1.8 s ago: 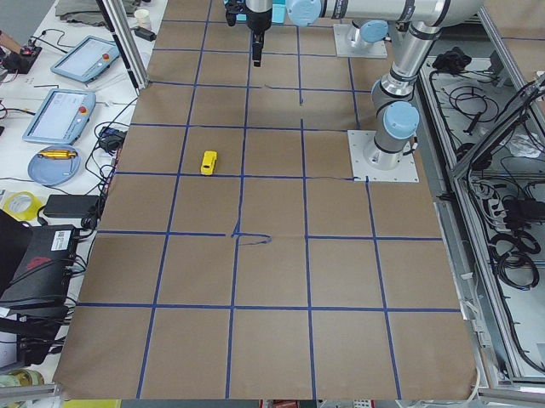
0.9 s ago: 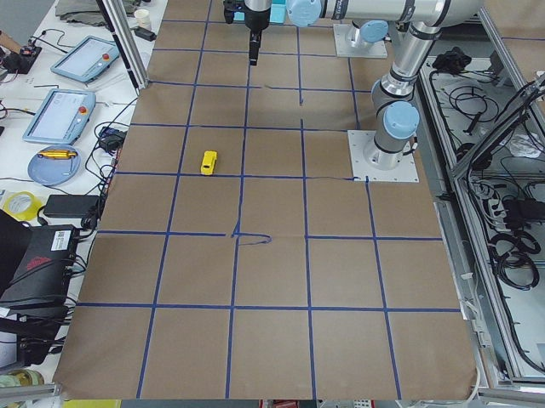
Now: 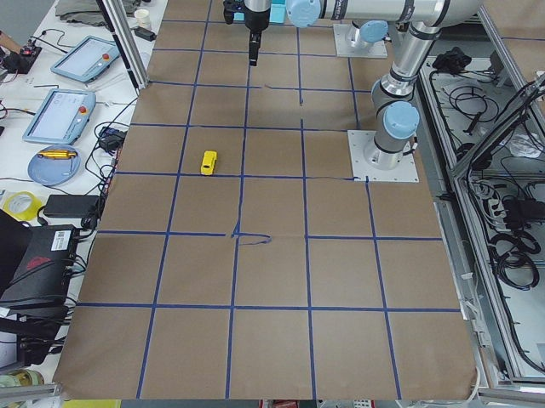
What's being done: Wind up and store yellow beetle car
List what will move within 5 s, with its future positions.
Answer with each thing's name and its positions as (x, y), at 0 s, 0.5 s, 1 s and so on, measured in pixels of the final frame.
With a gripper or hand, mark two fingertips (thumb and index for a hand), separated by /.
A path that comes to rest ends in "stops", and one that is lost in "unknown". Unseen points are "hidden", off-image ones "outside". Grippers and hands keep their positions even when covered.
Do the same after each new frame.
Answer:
human hand: (23, 49)/(20, 54) (23, 49)/(20, 54) (23, 49)/(20, 54) outside outside outside outside outside (20, 43)/(17, 51) (12, 40)/(8, 48) (25, 31)/(22, 39)
robot's left gripper: (253, 66)/(256, 48) (253, 66)/(255, 48) (253, 66)/(255, 48) (253, 66)/(256, 48) (251, 71)/(253, 53) (226, 101)/(238, 85) (211, 132)/(233, 124) (203, 144)/(225, 144) (198, 150)/(220, 152) (198, 154)/(221, 155) (200, 158)/(221, 160)

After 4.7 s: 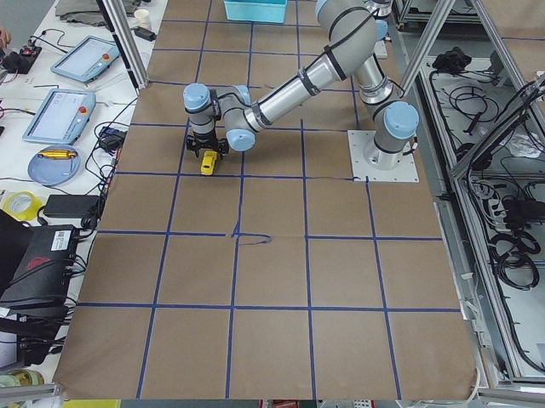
yellow beetle toy car: (209, 162) (208, 163) (208, 163) (207, 164) (207, 168) (207, 172) (208, 177) (208, 180) (208, 183) stops
human hand: (9, 38)/(5, 47) (34, 26)/(32, 34) (58, 14)/(58, 21) (63, 11)/(64, 17) (62, 10)/(64, 17) (60, 8)/(64, 16) (59, 7)/(65, 16) (57, 7)/(63, 15) (55, 8)/(60, 15) (52, 10)/(57, 15) (51, 10)/(56, 14)
robot's left gripper: (199, 156)/(221, 158) (201, 158)/(221, 160) (204, 161)/(214, 162) (204, 162)/(214, 163) (204, 165)/(214, 166) (204, 171)/(214, 171) (204, 176)/(215, 177) (205, 180)/(215, 180) (204, 183)/(215, 184) stops

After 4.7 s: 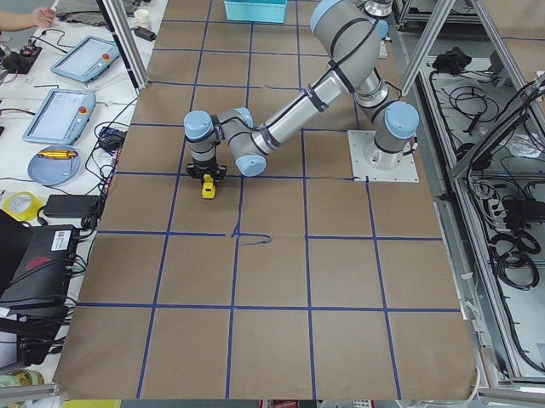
yellow beetle toy car: (209, 186) (209, 185) (209, 185) (213, 157) (218, 120) hidden hidden hidden hidden (231, 44) (231, 44)
human hand: (51, 10)/(55, 14) (51, 9)/(56, 14) (52, 9)/(56, 13) (52, 9)/(57, 13) (52, 10)/(57, 15) (37, 24)/(39, 31) (22, 39)/(21, 47) (16, 47)/(12, 55) (18, 49)/(15, 56) stops
robot's left gripper: (205, 184)/(215, 184) (204, 185)/(215, 185) (204, 185)/(215, 185) (197, 183)/(220, 184) (197, 183)/(220, 184) (197, 181)/(220, 182) (200, 154)/(224, 150) (221, 110)/(241, 99) (248, 82)/(257, 65) (257, 67)/(261, 50) (256, 64)/(258, 47)
robot's right gripper: (265, 1)/outside (266, 1)/outside (266, 1)/outside (266, 0)/outside (266, 1)/outside (266, 1)/outside (266, 1)/outside (266, 1)/outside (257, 12)/(252, 1) (248, 24)/(234, 15) (244, 31)/(228, 23)

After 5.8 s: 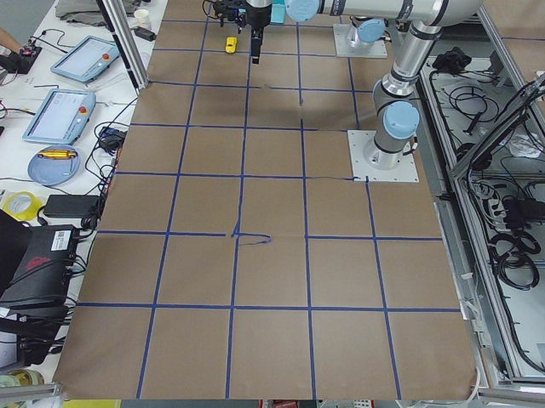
yellow beetle toy car: (231, 44) (231, 44) (231, 44) (231, 43) (231, 41) (230, 35) (228, 7) hidden hidden hidden hidden
robot's right gripper: (235, 37)/(219, 31) (236, 42)/(220, 37) (238, 45)/(222, 40) (240, 48)/(225, 44) (238, 49)/(227, 46) (235, 37)/(227, 35) (236, 7)/(228, 5) outside outside outside (260, 4)/(253, 5)

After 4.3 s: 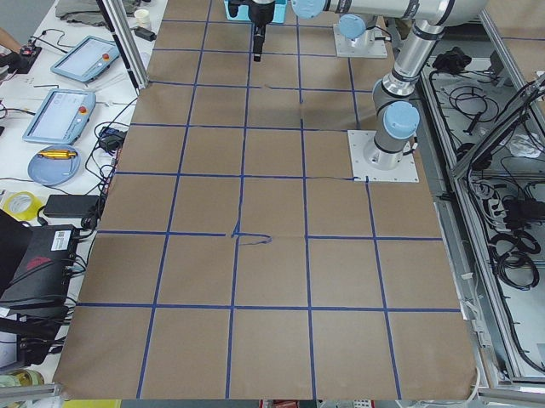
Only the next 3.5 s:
robot's right gripper: outside (259, 2)/(251, 2) (260, 5)/(253, 5) (263, 1)/(248, 2) outside outside outside outside

